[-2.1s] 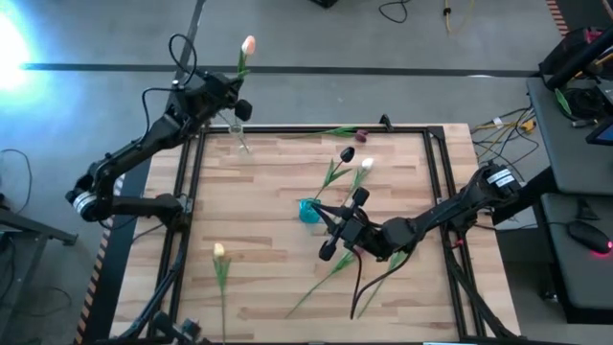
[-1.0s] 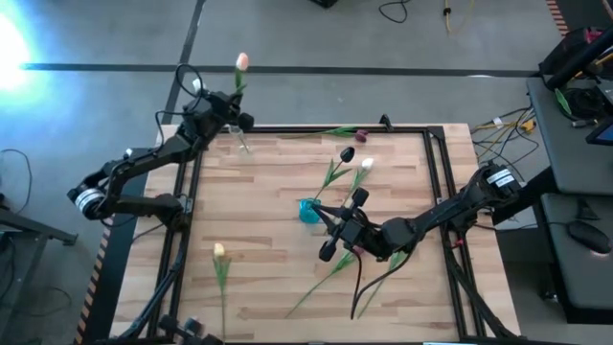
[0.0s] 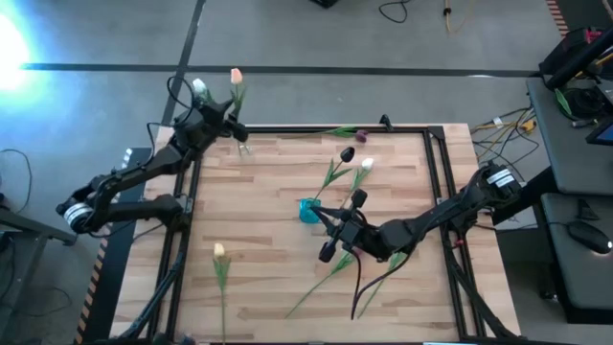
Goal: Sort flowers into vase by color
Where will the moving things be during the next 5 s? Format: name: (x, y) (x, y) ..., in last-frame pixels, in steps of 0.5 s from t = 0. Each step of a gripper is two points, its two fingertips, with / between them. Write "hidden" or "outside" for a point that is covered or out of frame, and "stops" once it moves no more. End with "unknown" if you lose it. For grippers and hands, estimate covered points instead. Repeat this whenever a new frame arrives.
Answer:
purple tulip: (329, 134) (329, 134) (329, 134) (329, 134) (329, 134) (329, 134) (329, 134) (329, 134) (327, 134) (328, 142) (329, 147)
robot's left gripper: (235, 101)/(240, 104) (247, 134)/(251, 139) (282, 152)/(282, 153) (301, 142)/(301, 142) (296, 137)/(296, 137) (297, 135)/(298, 138) (293, 136)/(294, 139) (289, 134)/(290, 138) (287, 142)/(287, 142) (288, 151)/(288, 151) (286, 150)/(286, 153)
robot's right gripper: (312, 206)/(312, 206) (334, 229)/(334, 229) (352, 234)/(352, 234) (353, 236)/(353, 236) stops

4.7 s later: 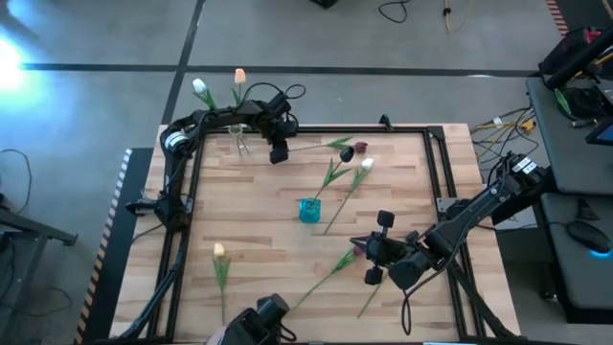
robot's left gripper: (287, 151)/(287, 151) (285, 150)/(285, 155) (282, 151)/(282, 153) (281, 153)/(281, 153) (293, 134)/(293, 134) (293, 130)/(293, 130) (303, 140)/(303, 144) (300, 148)/(300, 153) (296, 151)/(296, 155) (291, 159)/(291, 164) (288, 159)/(288, 164)

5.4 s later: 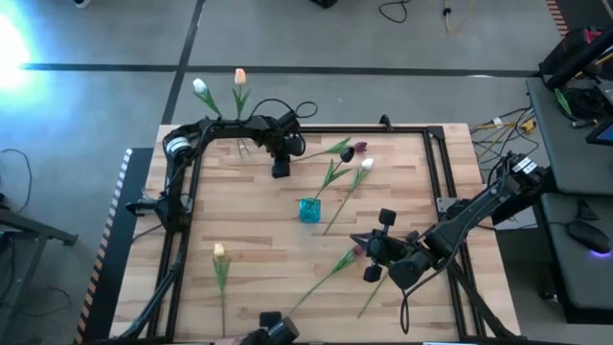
purple tulip: (329, 152) (333, 149) (337, 124) (332, 109) (299, 134) (307, 165) (322, 177) (328, 182) (325, 179) (307, 176) (299, 174)
robot's left gripper: (285, 162)/(285, 163) (288, 150)/(288, 150) (294, 128)/(294, 128) (293, 136)/(293, 136) (284, 166)/(284, 166) (297, 198)/(297, 198) (313, 209)/(313, 209) (314, 212)/(314, 212) (304, 205)/(304, 207) (280, 194)/(280, 199) (277, 194)/(277, 199)
robot's right gripper: (351, 236)/(351, 236) (353, 231)/(353, 231) (356, 222)/(356, 222) (345, 211)/(345, 211) (324, 205)/(324, 204) (321, 207)/(324, 195) (319, 202)/(322, 191) (320, 197)/(322, 191) (320, 189)/(320, 189) (311, 187)/(311, 186) (303, 188)/(303, 188)

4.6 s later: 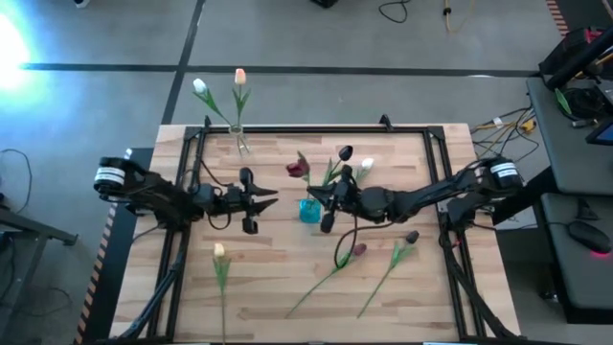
white tulip: (352, 190) (352, 190) (352, 190) (352, 190) (352, 190) (352, 190) (352, 190) (351, 192) (367, 178) (384, 167) (353, 206)
black tulip: (330, 175) (329, 174) (331, 175) (331, 176) (331, 176) (331, 176) (330, 175) (322, 171) (334, 191) (298, 219) (321, 221)
robot's left gripper: (277, 193)/(278, 199) (277, 194)/(277, 199) (277, 194)/(277, 199) (277, 194)/(277, 200) (276, 194)/(277, 200) (272, 194)/(272, 200) (271, 194)/(272, 200) (272, 195)/(272, 200) (273, 198)/(273, 203) (276, 201)/(276, 207) (276, 206)/(275, 212)
robot's right gripper: (308, 187)/(308, 187) (304, 187)/(304, 187) (307, 190)/(312, 182) (319, 201)/(324, 191) (351, 212)/(354, 208) (370, 178)/(371, 178) (362, 171)/(366, 171) (357, 172)/(361, 171) (360, 156)/(360, 156) (377, 146)/(377, 146) (349, 184)/(350, 184)

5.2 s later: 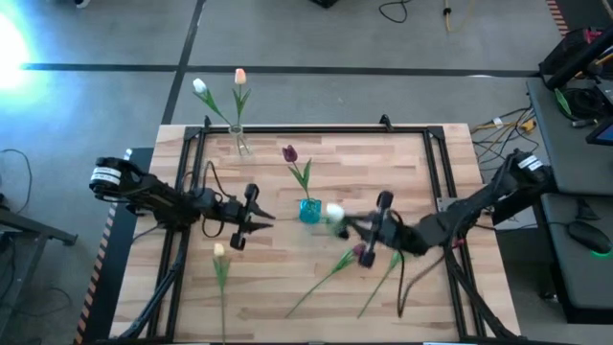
white tulip: (341, 222) (345, 263) (339, 229) (335, 204) (334, 218) (323, 223) (317, 225) (315, 222) (311, 215) (302, 207) (275, 185)
black tulip: (330, 221) (311, 225) (322, 212) (331, 205) (331, 215) stops
robot's left gripper: (275, 220)/(274, 225) (285, 234)/(283, 240) (288, 236)/(287, 241) (288, 233)/(287, 238) (299, 225)/(297, 236) (312, 223)/(309, 238) (322, 220)/(320, 235) (324, 225)/(324, 228) (322, 218)/(322, 218) (310, 211)/(310, 211) (279, 189)/(279, 189)
robot's right gripper: (341, 216)/(342, 215) (340, 257)/(340, 257) (312, 239)/(313, 238) (334, 190)/(334, 190) (330, 216)/(330, 216) (317, 221)/(317, 220) (313, 222)/(313, 221) (312, 222)/(313, 222) (309, 212)/(312, 206) (308, 209)/(312, 199) (326, 201)/(326, 201)

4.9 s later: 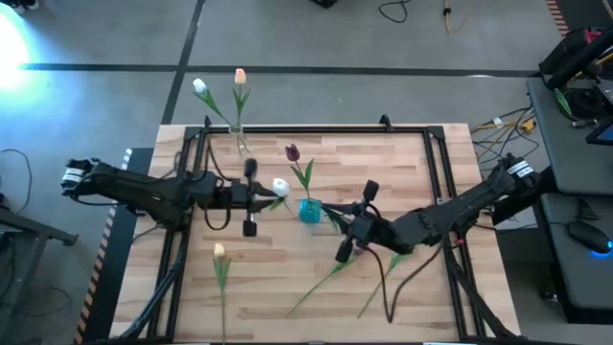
white tulip: (282, 196) (249, 140) (237, 114) (238, 108) (239, 103) (240, 114) stops
robot's left gripper: (286, 197)/(286, 197) (254, 145)/(254, 145) (235, 106)/(235, 106) (235, 100)/(235, 100) (239, 102)/(239, 102) (237, 106)/(243, 110) (232, 111)/(239, 118) (245, 146)/(250, 153) (253, 159)/(256, 165) stops
robot's right gripper: (322, 203)/(322, 203) (340, 196)/(340, 196) (340, 198)/(340, 198) (340, 198)/(340, 198) (340, 198)/(340, 198) (340, 199)/(340, 199) (344, 193)/(344, 193) (372, 230)/(372, 230) (409, 237)/(409, 237) (410, 246)/(412, 246) (404, 244)/(409, 245)

